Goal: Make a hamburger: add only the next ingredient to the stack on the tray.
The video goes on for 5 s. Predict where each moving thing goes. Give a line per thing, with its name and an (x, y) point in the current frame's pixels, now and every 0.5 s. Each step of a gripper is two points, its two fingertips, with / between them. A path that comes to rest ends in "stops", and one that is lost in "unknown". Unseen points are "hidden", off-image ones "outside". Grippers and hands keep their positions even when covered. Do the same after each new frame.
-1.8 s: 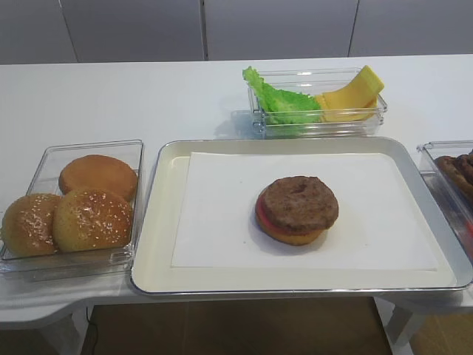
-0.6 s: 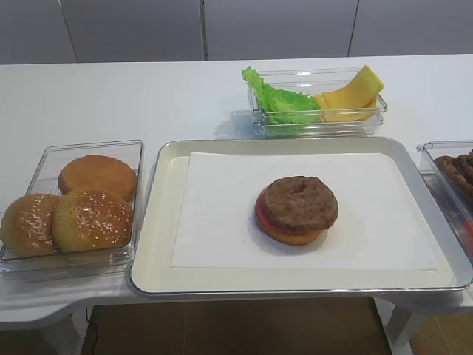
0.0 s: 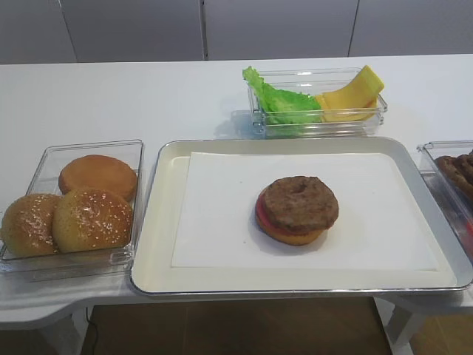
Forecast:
yellow cheese slice: (353, 95) (353, 95) (353, 95) (353, 95) (353, 95) (353, 95) (353, 95) (353, 95) (353, 94) (353, 94) (362, 84)
robot's right gripper: outside outside outside (402, 49)/(434, 52) (380, 59)/(403, 59) (387, 64)/(406, 68) (376, 79)/(390, 82) (376, 83)/(384, 85) (377, 83)/(378, 83) (377, 83)/(377, 83) (381, 66)/(381, 66)

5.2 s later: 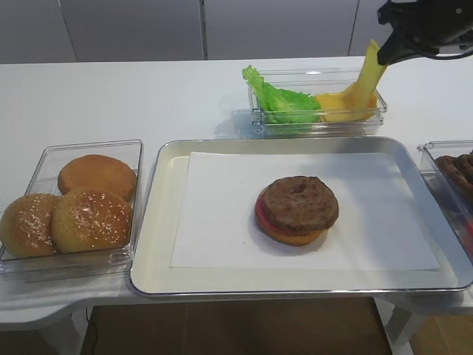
yellow cheese slice: (367, 78) (381, 44) (398, 78) (352, 113) (306, 147) (272, 177) (284, 184) (288, 194) (294, 196) stops
robot's right gripper: (383, 55)/(383, 55) (396, 15)/(397, 15) (418, 51)/(419, 51) (387, 141)/(388, 141) (323, 140)/(323, 140) (281, 154)/(282, 154) (308, 167)/(309, 166) (316, 182)/(317, 182) (329, 185)/(329, 185) (330, 189)/(330, 189) (332, 189)/(333, 189)

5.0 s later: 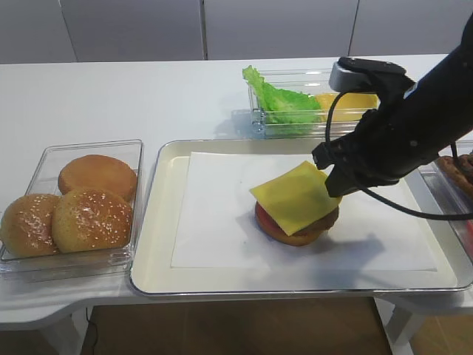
robot's right gripper: (332, 189)/(333, 189) (333, 189)/(334, 189) (322, 191)/(350, 189) (364, 173)/(396, 166) (428, 166)/(461, 160) outside outside outside stops

